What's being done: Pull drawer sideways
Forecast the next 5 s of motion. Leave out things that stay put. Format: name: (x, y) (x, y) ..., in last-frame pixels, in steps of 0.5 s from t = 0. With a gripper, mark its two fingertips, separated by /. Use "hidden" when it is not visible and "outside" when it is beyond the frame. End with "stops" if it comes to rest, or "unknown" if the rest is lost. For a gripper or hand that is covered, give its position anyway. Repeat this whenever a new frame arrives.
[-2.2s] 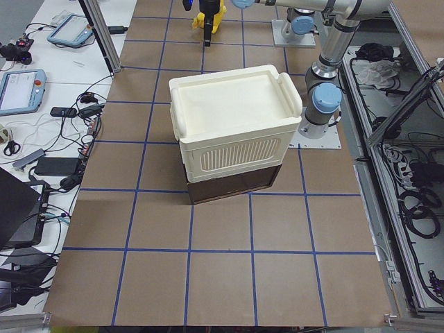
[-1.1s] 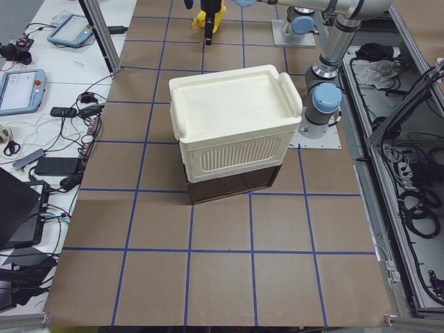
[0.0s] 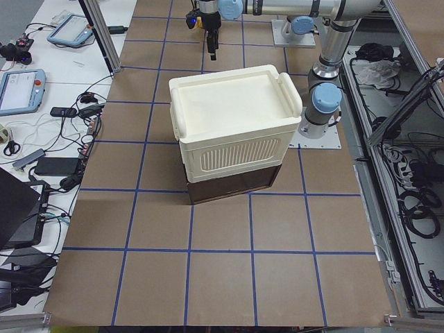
robot's left gripper: (214, 61)/(216, 50) (223, 76)/(225, 70) (228, 89)/(230, 88) (226, 99)/(230, 105) (219, 104)/(225, 112) (216, 109)/(223, 119) (215, 112)/(222, 122) (216, 117)/(221, 122) stops

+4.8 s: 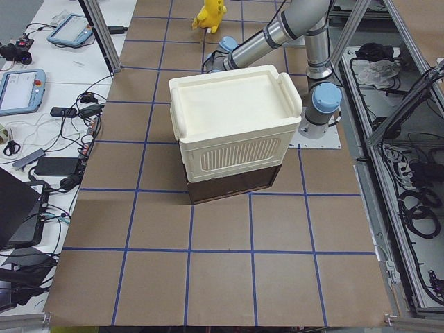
robot's left gripper: (217, 118)/(220, 121) (217, 116)/(219, 119) (216, 112)/(218, 115) (215, 110)/(218, 113) (215, 108)/(217, 111) (215, 106)/(217, 109) (215, 104)/(217, 107) stops

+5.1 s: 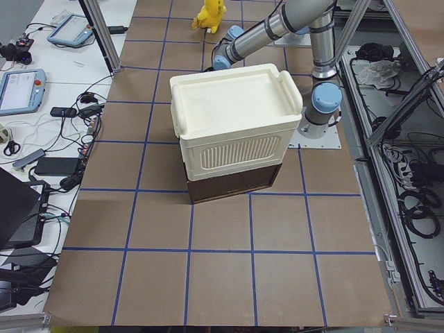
robot's left gripper: (214, 103)/(217, 106) (214, 103)/(217, 106) (214, 101)/(217, 104) (214, 100)/(216, 103) (213, 98)/(216, 102) (213, 97)/(217, 101) (211, 88)/(220, 99) (215, 73)/(221, 79) (220, 57)/(222, 51) (225, 42)/(223, 30) (222, 41)/(220, 27)

